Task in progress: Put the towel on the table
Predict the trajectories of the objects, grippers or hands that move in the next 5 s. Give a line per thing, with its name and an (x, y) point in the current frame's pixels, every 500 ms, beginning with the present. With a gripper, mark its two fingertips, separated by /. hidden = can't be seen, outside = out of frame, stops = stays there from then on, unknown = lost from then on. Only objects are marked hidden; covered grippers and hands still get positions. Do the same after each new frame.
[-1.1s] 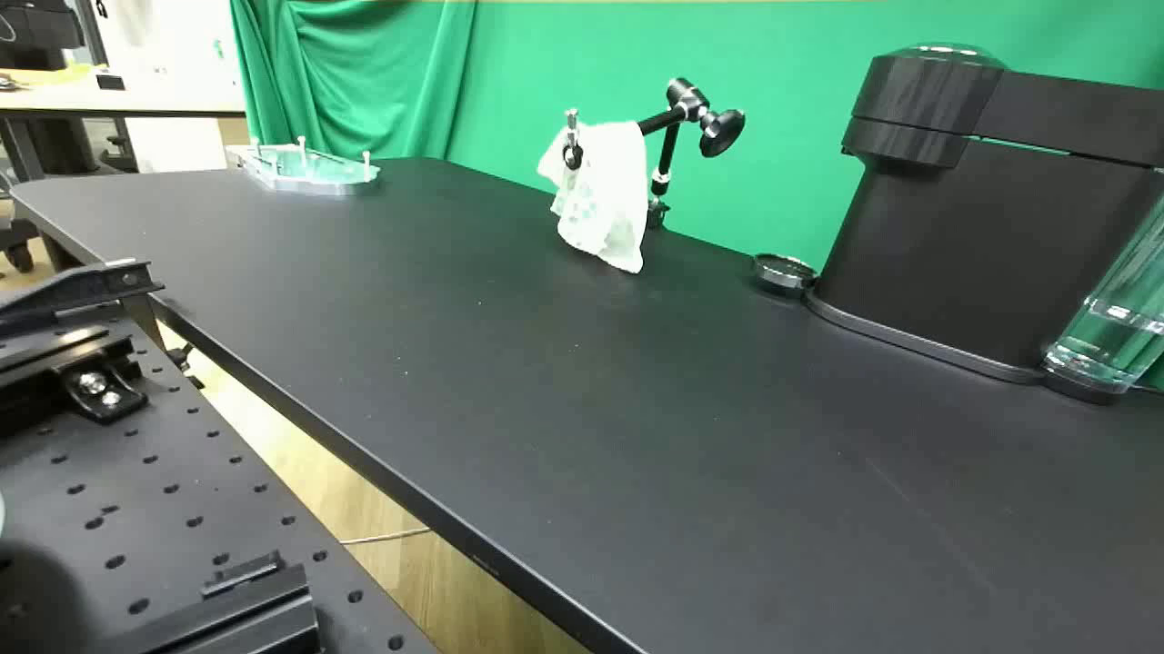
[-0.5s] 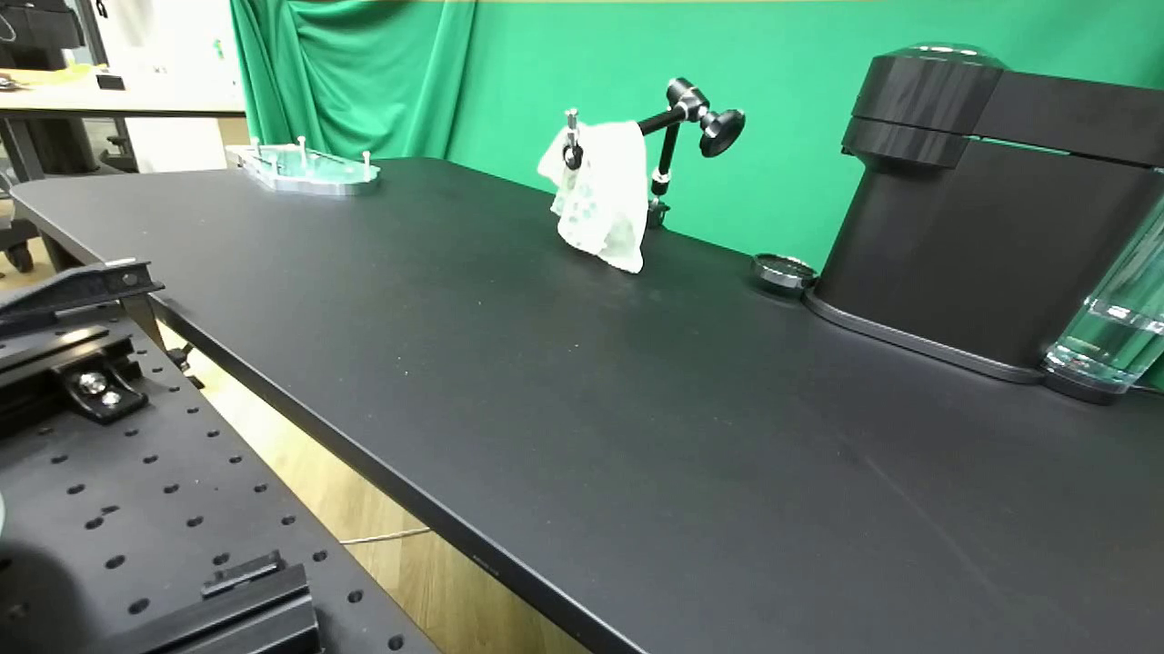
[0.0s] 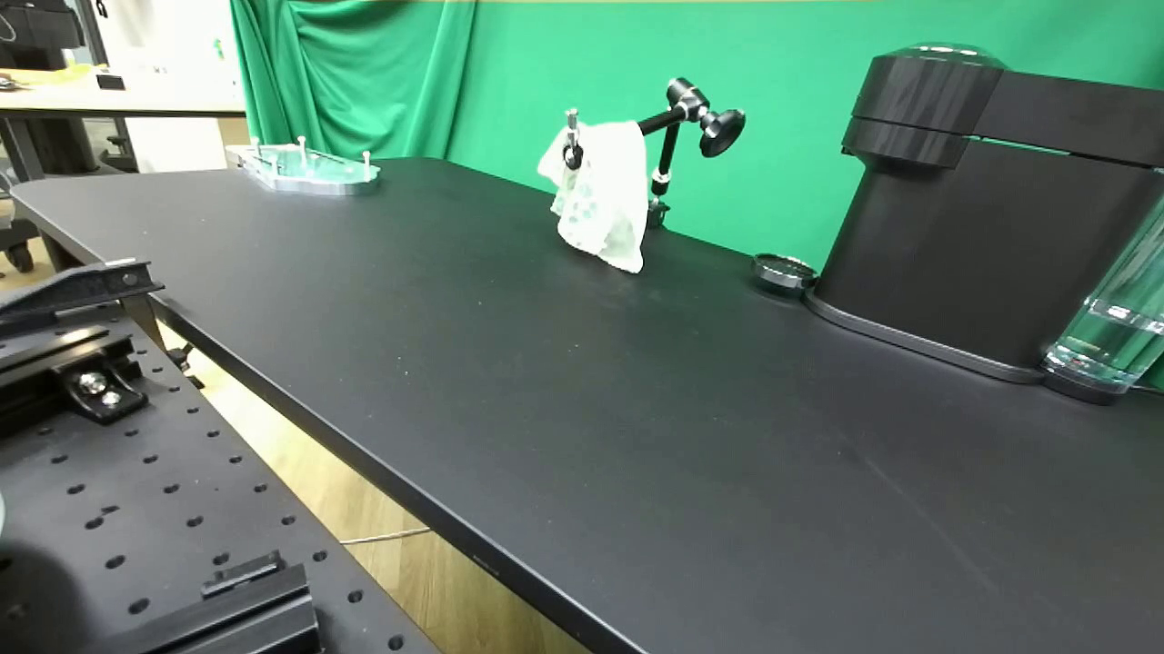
gripper: outside outside (664, 17)/(588, 21) (643, 58)/(576, 54) (633, 89)/(573, 83) (612, 115)/(558, 106) (600, 128)/(573, 122) (595, 128)/(595, 127) (602, 128)/(593, 126) (620, 126)/(590, 116) (614, 140)/(587, 130)

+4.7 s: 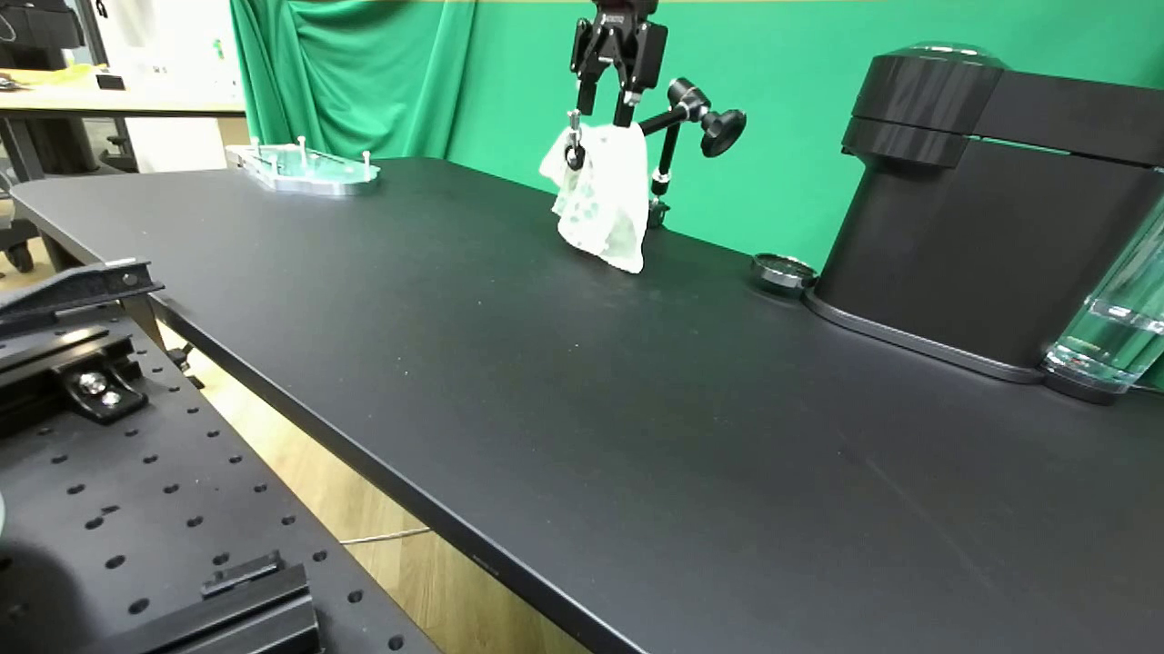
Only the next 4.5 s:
white towel: (600, 193) (600, 193) (600, 192) (593, 176) (573, 132) (527, 112) (471, 125) (463, 159) (455, 193) (451, 211)
gripper: (621, 129)/(586, 118) (607, 142)/(590, 136) (599, 135)/(598, 135) (602, 122)/(601, 122) (586, 54)/(586, 54) (521, 22)/(520, 22) (469, 56)/(468, 56) (480, 91)/(450, 92) (510, 68)/(447, 79) unknown

